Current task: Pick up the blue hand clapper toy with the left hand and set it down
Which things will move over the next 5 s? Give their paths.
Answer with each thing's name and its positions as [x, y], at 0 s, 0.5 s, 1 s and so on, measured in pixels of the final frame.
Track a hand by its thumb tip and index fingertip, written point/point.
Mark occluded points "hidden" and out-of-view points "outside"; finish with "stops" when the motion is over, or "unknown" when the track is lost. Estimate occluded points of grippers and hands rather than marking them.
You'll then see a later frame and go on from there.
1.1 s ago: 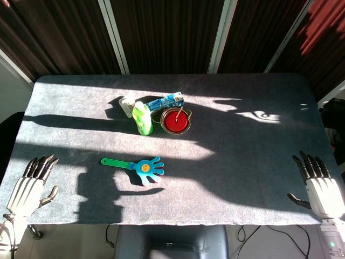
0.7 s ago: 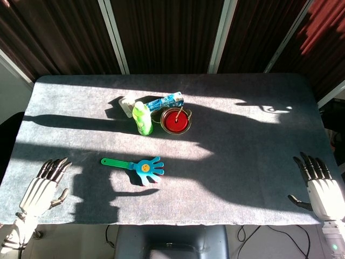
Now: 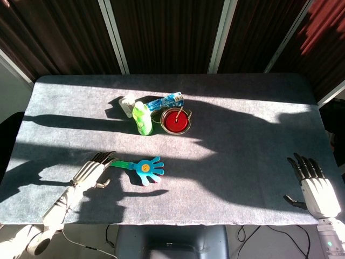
blue hand clapper toy with green handle: [137, 168] [137, 168] [137, 168] [137, 168] [137, 167] [138, 166] [131, 158] [108, 141] [132, 161] [88, 127] [127, 158]
left robot hand: [109, 180]/[118, 159] [123, 172]/[126, 154] [127, 172]/[130, 155] [129, 172]/[132, 157] [129, 170]/[132, 158] [131, 170]/[134, 159] [124, 165]/[128, 154] [107, 153]/[107, 139] [121, 167]/[127, 156] [99, 152]/[94, 137] [116, 165]/[122, 154]
right robot hand: [284, 196]/[287, 158] [284, 196]/[286, 158] [284, 197]/[287, 158] [285, 197]/[288, 158] [285, 197]/[288, 159] [284, 198]/[287, 159] [283, 199]/[285, 160] [281, 201]/[283, 161] stops

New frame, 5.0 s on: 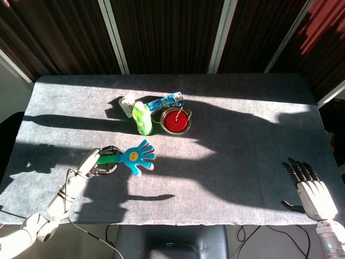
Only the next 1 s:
blue hand clapper toy with green handle: [127, 158] [133, 165] [125, 164]
left robot hand: [116, 165]/[122, 154] [124, 168]/[128, 159] [115, 168]/[123, 149]

